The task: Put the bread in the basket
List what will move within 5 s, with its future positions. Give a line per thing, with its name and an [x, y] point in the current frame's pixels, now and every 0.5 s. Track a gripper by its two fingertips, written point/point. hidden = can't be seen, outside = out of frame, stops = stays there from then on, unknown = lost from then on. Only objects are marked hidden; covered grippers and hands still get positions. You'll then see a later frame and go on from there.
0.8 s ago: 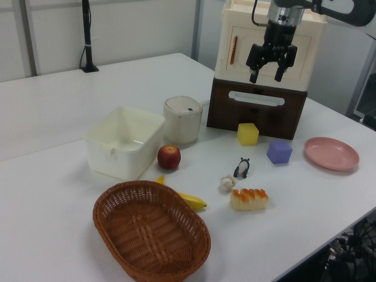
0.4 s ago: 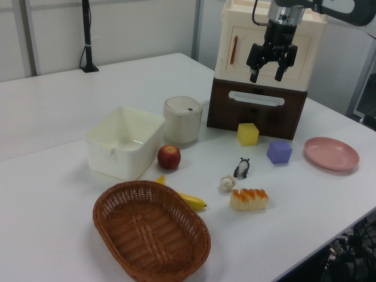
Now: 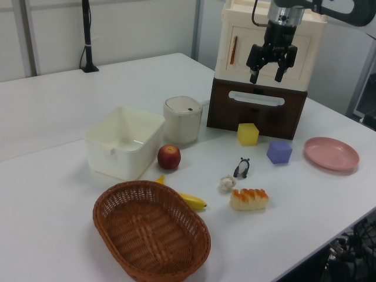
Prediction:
bread loaf with orange top: [249, 200] [249, 200] [249, 200] [249, 200] [249, 200] [249, 200] [249, 200] [249, 200] [249, 200] [248, 197] [244, 191]
gripper: [277, 81]/[254, 83] [273, 85]/[252, 88] [268, 109]/[254, 118] [265, 122]/[253, 133] [261, 150]/[259, 165] [264, 162]/[277, 176] [253, 179]/[264, 195] [250, 186]/[262, 201] [239, 188]/[249, 205] [240, 191]/[248, 204] [240, 191]/[242, 194]

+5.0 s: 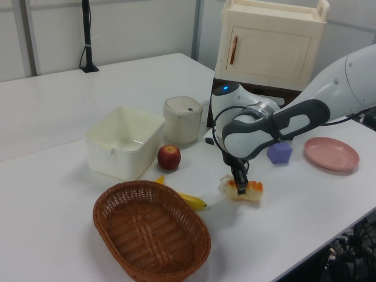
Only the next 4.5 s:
bread loaf with orange top: [244, 190] [225, 178] [201, 169] [176, 186] [159, 209] [145, 227] [131, 240] stops
gripper: [240, 190]/[242, 194] [225, 178]/[225, 182] [197, 163]/[196, 167] [173, 183]/[171, 187] [153, 203]/[151, 208] [154, 196]/[143, 216] [159, 182]/[145, 203] [231, 109]/[210, 121] [284, 85]/[258, 90] [282, 92]/[257, 93]

